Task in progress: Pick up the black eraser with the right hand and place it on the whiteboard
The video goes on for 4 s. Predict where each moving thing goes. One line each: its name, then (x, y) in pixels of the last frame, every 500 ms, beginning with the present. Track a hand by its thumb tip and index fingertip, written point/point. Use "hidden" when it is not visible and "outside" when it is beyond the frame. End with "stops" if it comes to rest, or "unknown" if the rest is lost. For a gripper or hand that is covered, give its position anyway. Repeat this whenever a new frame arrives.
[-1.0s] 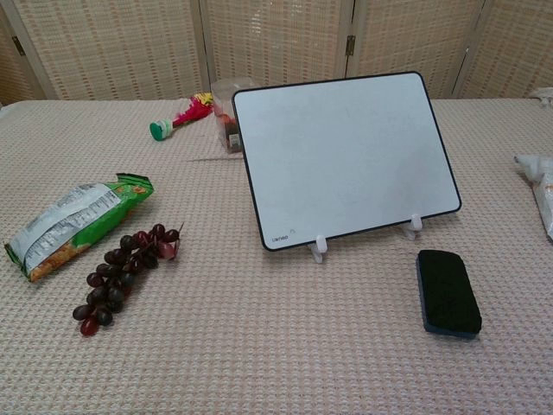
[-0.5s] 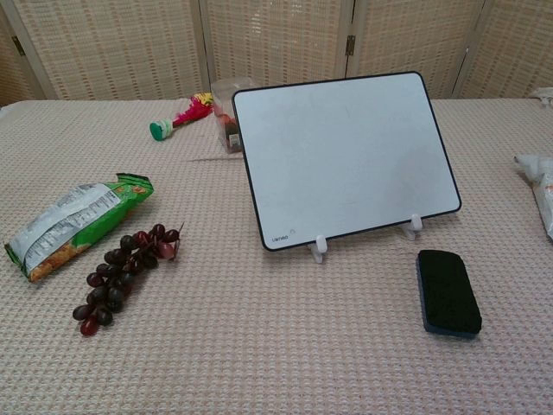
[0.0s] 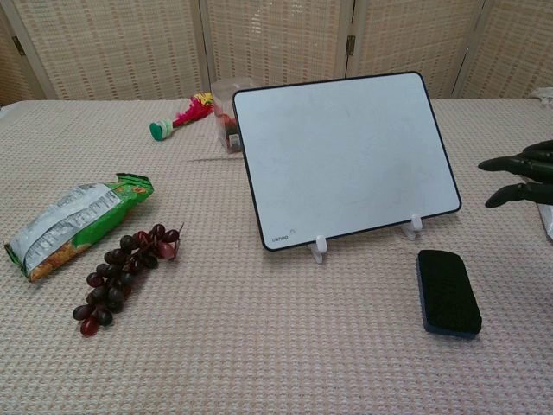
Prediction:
black eraser with blue base: (448, 293) (448, 293) (449, 293) (450, 292) (439, 254) (416, 181) (391, 149) (385, 148) (385, 148)
right robot hand: (551, 266)/(487, 205) (518, 302)/(441, 250) (493, 308)/(419, 262) (482, 302)/(422, 259) (465, 264)/(417, 221) (436, 193)/(406, 151) (408, 163)/(384, 120) (413, 160)/(382, 97) (433, 157)/(391, 68)

